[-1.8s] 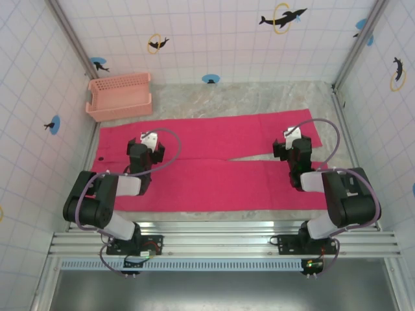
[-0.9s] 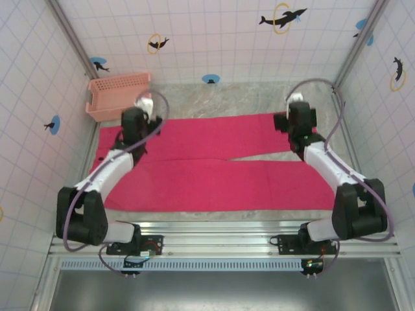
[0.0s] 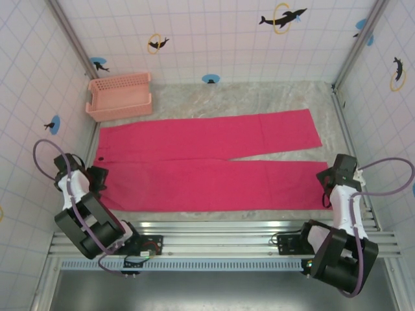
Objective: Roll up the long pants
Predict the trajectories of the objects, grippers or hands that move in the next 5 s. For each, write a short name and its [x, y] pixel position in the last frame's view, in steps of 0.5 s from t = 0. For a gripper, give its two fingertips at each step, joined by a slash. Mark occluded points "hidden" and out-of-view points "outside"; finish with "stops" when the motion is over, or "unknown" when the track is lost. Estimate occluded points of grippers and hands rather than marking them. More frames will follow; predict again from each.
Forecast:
pink long pants: [210, 163] [210, 163] [212, 164] [213, 164] [214, 161] [213, 153] [213, 145] [212, 141] [211, 139] [210, 137] [214, 140]
robot's left gripper: [100, 193]/[106, 175] [103, 200]/[108, 183] [103, 206]/[109, 188] [101, 210]/[107, 192] [104, 209]/[106, 203] [94, 198]/[94, 198] [97, 156]/[97, 155] [99, 129]/[99, 129] [97, 127]/[108, 110] [101, 142]/[113, 125] [99, 146]/[113, 129]
robot's right gripper: [326, 178]/[338, 200] [324, 188]/[335, 211] [324, 206]/[327, 211] [324, 198]/[325, 199] [323, 191]/[324, 191] [333, 176]/[333, 176] [326, 138]/[327, 138] [319, 111]/[319, 111] [310, 98]/[327, 110] [304, 120]/[322, 130] [307, 125]/[308, 125]

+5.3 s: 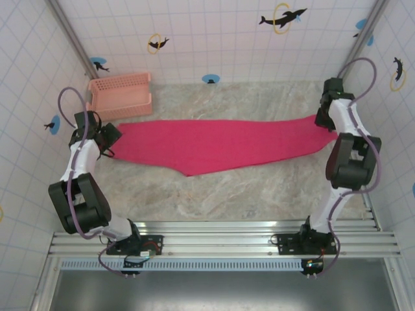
pink long pants: [220, 144] [256, 148] [239, 146] [232, 146] [229, 145] [229, 145] [228, 145] [227, 145] [227, 145] [229, 144] [231, 143]
robot's left gripper: [100, 149]/[116, 133] [102, 148]/[119, 134] [106, 146]/[123, 132] [108, 145]/[125, 132] [109, 146]/[126, 132] [110, 147]/[127, 134] [109, 147]/[126, 134] [109, 147]/[126, 134] [110, 145]/[129, 132] [143, 155]/[159, 142] [174, 154]/[185, 141]
robot's right gripper: [330, 126]/[332, 126] [341, 108]/[343, 108] [241, 119]/[242, 118] [219, 107]/[220, 107] [209, 122]/[210, 122] [199, 119]/[200, 118] [206, 125]/[207, 124] [192, 125]/[193, 125] [157, 137]/[169, 130] [216, 119]/[233, 114] [243, 121]/[260, 118]

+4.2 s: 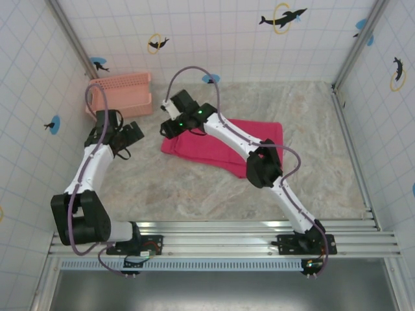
pink long pants: [227, 145] [230, 144] [233, 142] [233, 141] [224, 142] [215, 143] [211, 144] [211, 144] [211, 144] [210, 142] [212, 136]
robot's left gripper: [120, 143]/[139, 131] [159, 162]/[173, 148] [177, 148]/[184, 140] [185, 121]/[193, 113] [187, 97]/[198, 87] [164, 122]/[175, 111] [175, 195]/[189, 186] [174, 203]/[185, 189] [183, 198]/[191, 185] [185, 189]/[185, 188] [183, 172]/[183, 172]
robot's right gripper: [162, 132]/[174, 125] [239, 116]/[257, 113] [246, 127]/[262, 125] [248, 147]/[265, 146] [220, 170]/[237, 165] [230, 164]/[248, 160] [241, 188]/[259, 182] [238, 183]/[256, 176] [239, 184]/[257, 176] [238, 183]/[255, 174] [227, 192]/[242, 173]

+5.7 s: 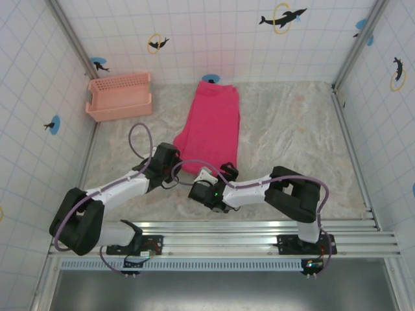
pink long pants: [210, 130] [209, 130] [206, 128] [205, 128] [203, 127] [202, 125] [200, 124] stops
robot's left gripper: [177, 163]/[178, 163] [174, 162]/[174, 161] [167, 161]/[168, 160] [163, 162]/[165, 159] [148, 167]/[161, 150] [163, 158]/[171, 143] [167, 150]/[174, 137] [172, 149]/[178, 137] [179, 146]/[179, 145] [174, 151]/[175, 149] [173, 146]/[174, 145]
robot's right gripper: [222, 181]/[231, 164] [216, 174]/[224, 161] [217, 169]/[223, 159] [218, 166]/[218, 165] [212, 165]/[213, 164] [203, 165]/[204, 164] [201, 166]/[201, 165] [200, 167]/[201, 166] [198, 167]/[199, 166] [216, 180]/[226, 160] [204, 182]/[211, 161]

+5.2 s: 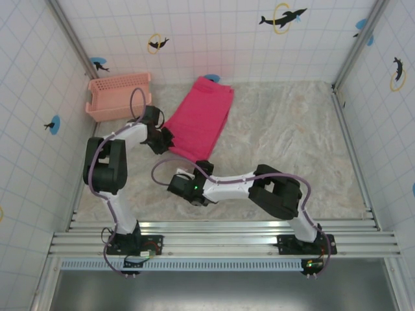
robot's left gripper: [172, 147]/[173, 146] [172, 150]/[173, 149] [171, 151]/[173, 149] [168, 156]/[176, 149] [151, 155]/[168, 143] [156, 171]/[169, 159] [158, 160]/[167, 148] [162, 160]/[169, 148] [169, 153]/[170, 152] [166, 156]/[167, 154] [169, 155]/[171, 153]
robot's right gripper: [201, 180]/[206, 161] [193, 168]/[199, 152] [202, 161]/[206, 152] [205, 163]/[206, 162] [204, 174]/[205, 173] [203, 174]/[204, 172] [202, 174]/[203, 173] [201, 175]/[202, 173] [200, 175]/[201, 173] [210, 184]/[218, 162] [197, 179]/[203, 157]

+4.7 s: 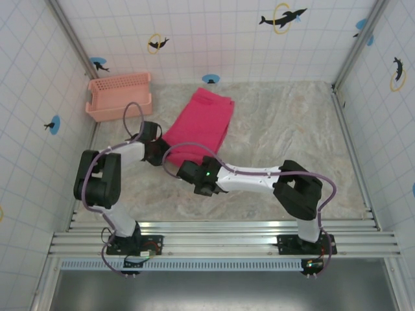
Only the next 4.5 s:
pink long pants: [200, 130] [201, 129] [202, 129] [202, 127] [202, 126] [202, 128] [205, 130] [207, 129] [208, 132] [205, 133]
robot's left gripper: [167, 155]/[169, 154] [170, 154]/[171, 153] [170, 155]/[172, 153] [171, 154]/[172, 153] [161, 160]/[178, 148] [167, 157]/[179, 143] [176, 146]/[177, 145] [176, 147]/[178, 145] [175, 148]/[178, 147] [171, 155]/[174, 153]
robot's right gripper: [205, 183]/[212, 161] [195, 180]/[199, 159] [199, 169]/[203, 150] [202, 165]/[203, 163] [205, 165]/[206, 163] [201, 170]/[202, 168] [200, 172]/[201, 170] [206, 181]/[215, 160] [197, 172]/[203, 153] [206, 161]/[208, 155]

